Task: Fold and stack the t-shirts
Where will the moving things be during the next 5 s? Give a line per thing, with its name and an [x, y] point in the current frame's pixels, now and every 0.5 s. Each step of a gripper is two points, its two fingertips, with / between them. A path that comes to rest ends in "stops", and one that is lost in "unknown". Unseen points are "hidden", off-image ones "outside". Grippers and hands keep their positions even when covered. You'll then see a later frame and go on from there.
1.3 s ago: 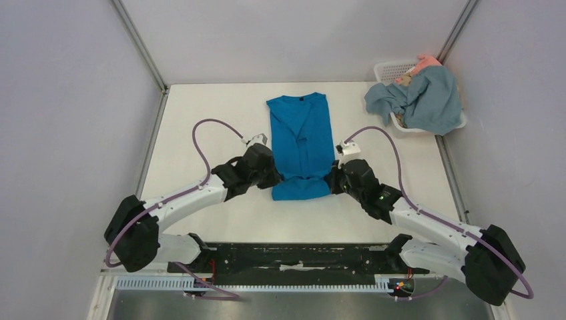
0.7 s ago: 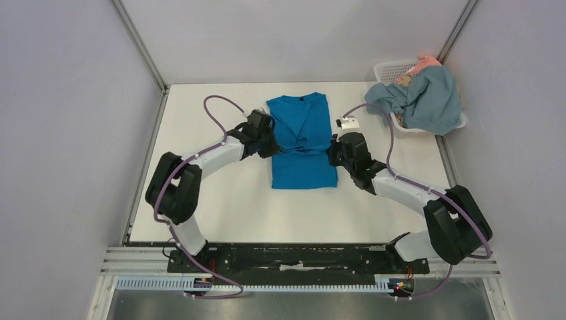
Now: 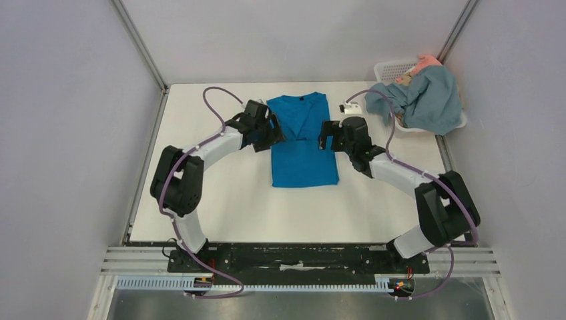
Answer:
bright blue t-shirt: [302, 140] [302, 140] [303, 142] [303, 152] [296, 162] [293, 145] [293, 141] [293, 137] stops
robot's left gripper: [271, 148]/[287, 141] [271, 183]/[283, 177] [281, 182]/[281, 182] [281, 200]/[281, 200] [279, 204]/[279, 204] [272, 157]/[272, 157] [267, 132]/[267, 132] [263, 123]/[271, 115] [264, 117]/[277, 106] [273, 118]/[287, 108] [268, 119]/[281, 109]
robot's right gripper: [320, 138]/[343, 137] [332, 177]/[351, 178] [334, 181]/[339, 181] [335, 201]/[335, 201] [333, 200]/[333, 200] [331, 152]/[331, 152] [324, 121]/[324, 121] [318, 110]/[322, 111] [308, 109]/[326, 111] [296, 112]/[310, 114] [298, 114]/[313, 115]

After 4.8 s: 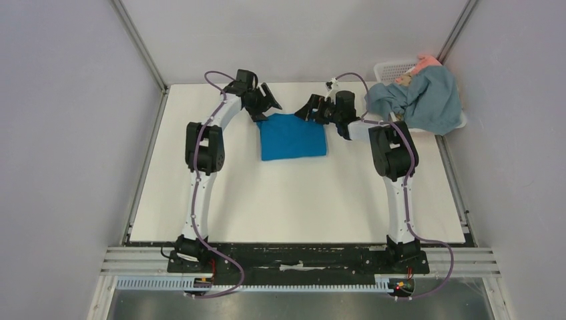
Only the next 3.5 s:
bright blue t-shirt: [293, 136] [291, 136] [295, 138] [260, 122] [214, 112] [202, 106] stops
robot's left gripper: [269, 119]/[282, 109] [254, 119]/[269, 110] [270, 143]/[270, 143] [238, 122]/[238, 122] [189, 112]/[189, 112] [170, 100]/[185, 102] [164, 92]/[183, 85] [224, 169]/[243, 164]
robot's right gripper: [297, 114]/[311, 116] [319, 121]/[338, 119] [328, 157]/[348, 157] [335, 154]/[356, 153] [334, 156]/[355, 155] [334, 160]/[354, 159] [335, 156]/[356, 155] [344, 172]/[365, 171]

